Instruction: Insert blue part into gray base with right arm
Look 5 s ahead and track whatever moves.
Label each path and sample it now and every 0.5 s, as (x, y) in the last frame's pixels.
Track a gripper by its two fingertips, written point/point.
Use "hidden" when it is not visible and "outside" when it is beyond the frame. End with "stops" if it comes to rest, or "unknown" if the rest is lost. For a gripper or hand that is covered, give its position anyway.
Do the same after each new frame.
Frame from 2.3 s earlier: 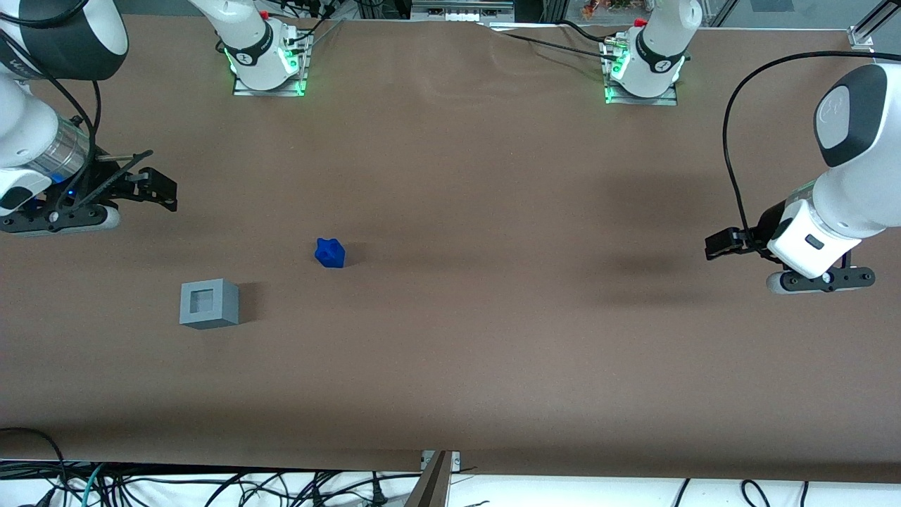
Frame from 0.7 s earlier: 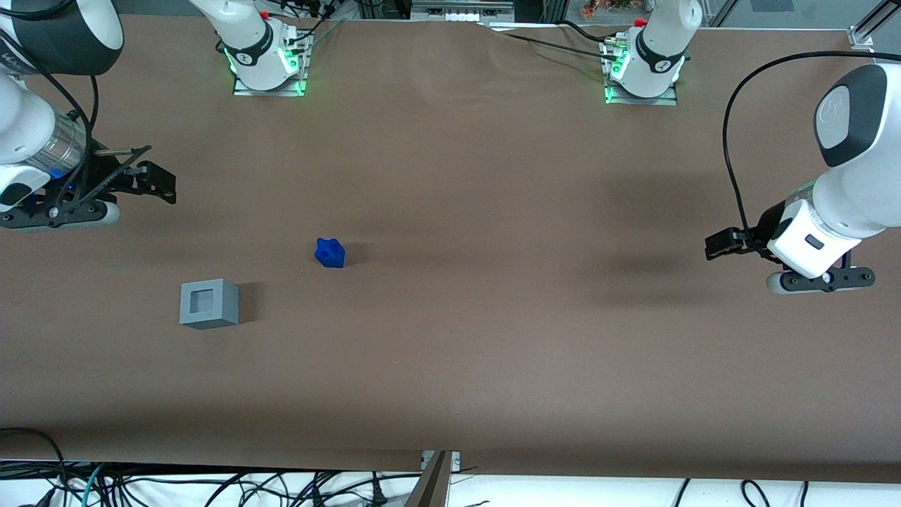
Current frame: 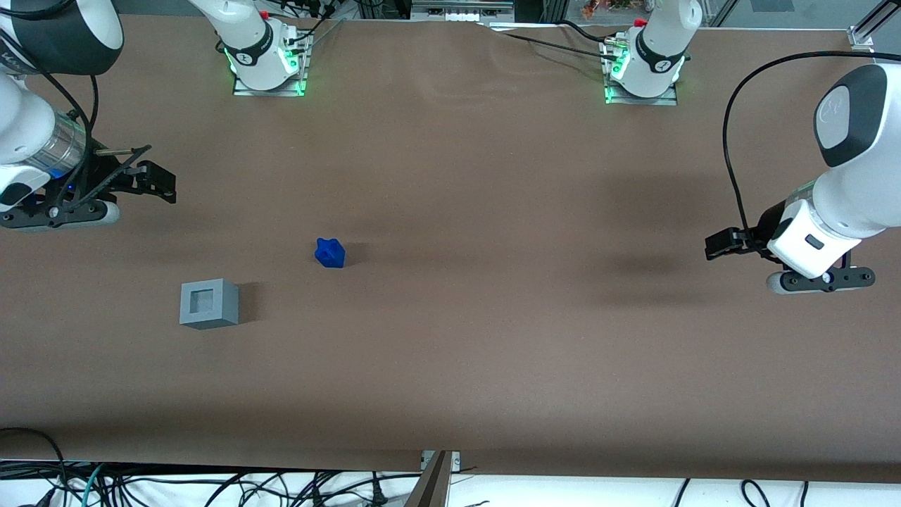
blue part: (329, 254) (329, 254) (329, 254) (329, 254) (329, 254) (329, 254) (329, 254) (329, 254) (327, 254) (317, 257) (308, 260)
gripper: (117, 204)/(171, 199) (117, 204)/(171, 199) (116, 204)/(171, 199) (116, 204)/(171, 199) (117, 204)/(172, 198) (190, 228)/(238, 231) (290, 248)/(329, 257) (315, 249)/(350, 256) (310, 244)/(345, 251) (316, 246)/(337, 250) (298, 252)/(318, 255)

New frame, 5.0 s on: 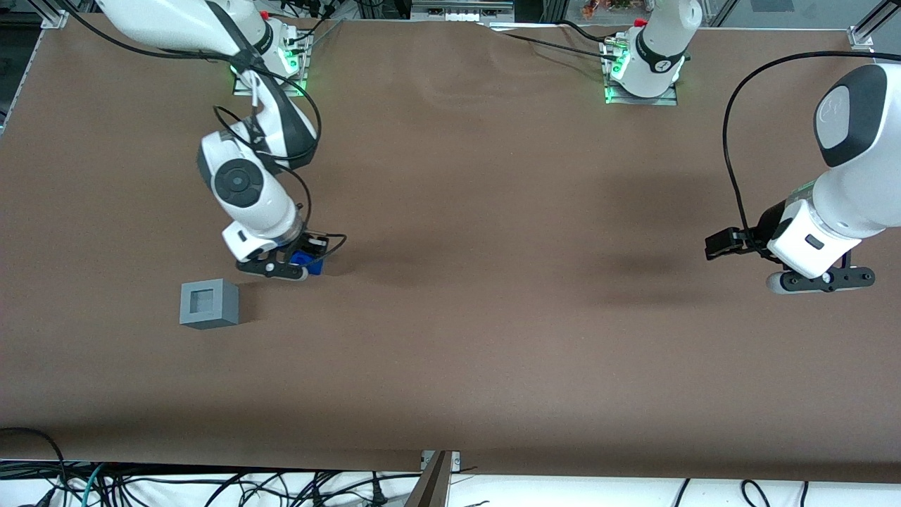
blue part: (307, 261) (234, 266) (192, 280) (189, 298) (189, 303) (191, 303) (191, 303) (191, 302) stops
gripper: (293, 252)/(314, 255) (208, 261)/(233, 260) (168, 276)/(192, 271) (171, 296)/(193, 292) stops

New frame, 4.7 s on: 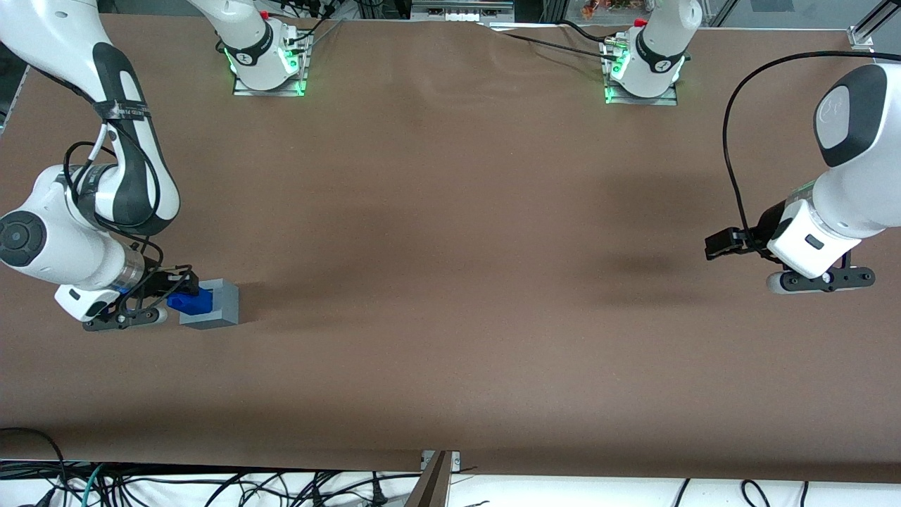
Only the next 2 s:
gripper: (173, 295)/(196, 292) (178, 286)/(200, 284) (175, 286)/(203, 283) (142, 277)/(186, 273) (91, 214)/(144, 209)

